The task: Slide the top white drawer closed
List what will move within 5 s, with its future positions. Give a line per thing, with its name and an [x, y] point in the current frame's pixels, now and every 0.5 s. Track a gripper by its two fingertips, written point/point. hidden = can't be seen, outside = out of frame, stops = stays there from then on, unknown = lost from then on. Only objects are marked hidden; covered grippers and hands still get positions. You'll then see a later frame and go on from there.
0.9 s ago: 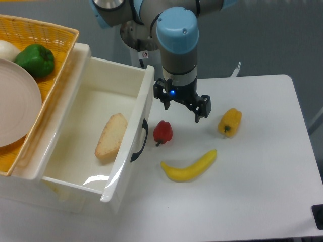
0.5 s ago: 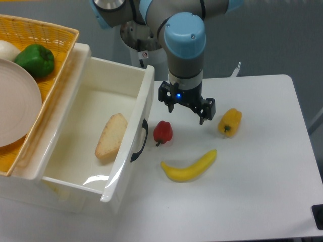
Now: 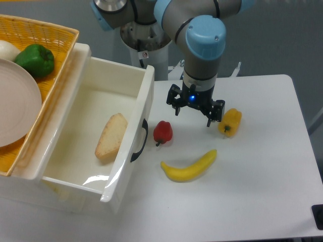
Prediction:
white drawer with black handle: [97, 131] [97, 131] [97, 131] [97, 131] [97, 131] [97, 131] [97, 131] [94, 130] [88, 129] [81, 127] [74, 125]
slice of bread: [111, 137] [111, 137] [111, 137] [111, 137] [111, 137] [111, 137] [111, 137] [108, 136] [103, 135] [95, 133] [89, 131]
gripper: [208, 124]/[179, 114] [208, 123]/[180, 113] [206, 132]/[178, 125] [200, 145]/[172, 139] [197, 154]/[170, 148] [189, 163]/[162, 157] [181, 165]/[155, 158] [178, 164]/[151, 156] [171, 161]/[143, 153] [164, 159]/[137, 150] [158, 159]/[130, 150]

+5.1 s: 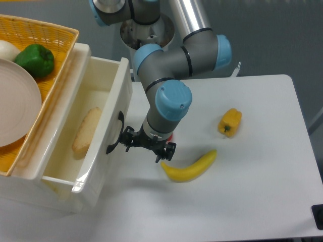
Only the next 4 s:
white drawer with black handle: [74, 125] [66, 123] [58, 121] [51, 119] [48, 118] stops
slice of bread: [88, 131] [80, 129] hidden hidden hidden hidden hidden hidden hidden
gripper: [157, 159]/[130, 149] [147, 160]/[120, 149] [139, 159]/[112, 147] [132, 159]/[106, 146] [128, 159]/[102, 146] [131, 159]/[104, 146] [158, 157]/[130, 145] [189, 156]/[164, 140] [224, 149]/[201, 131]

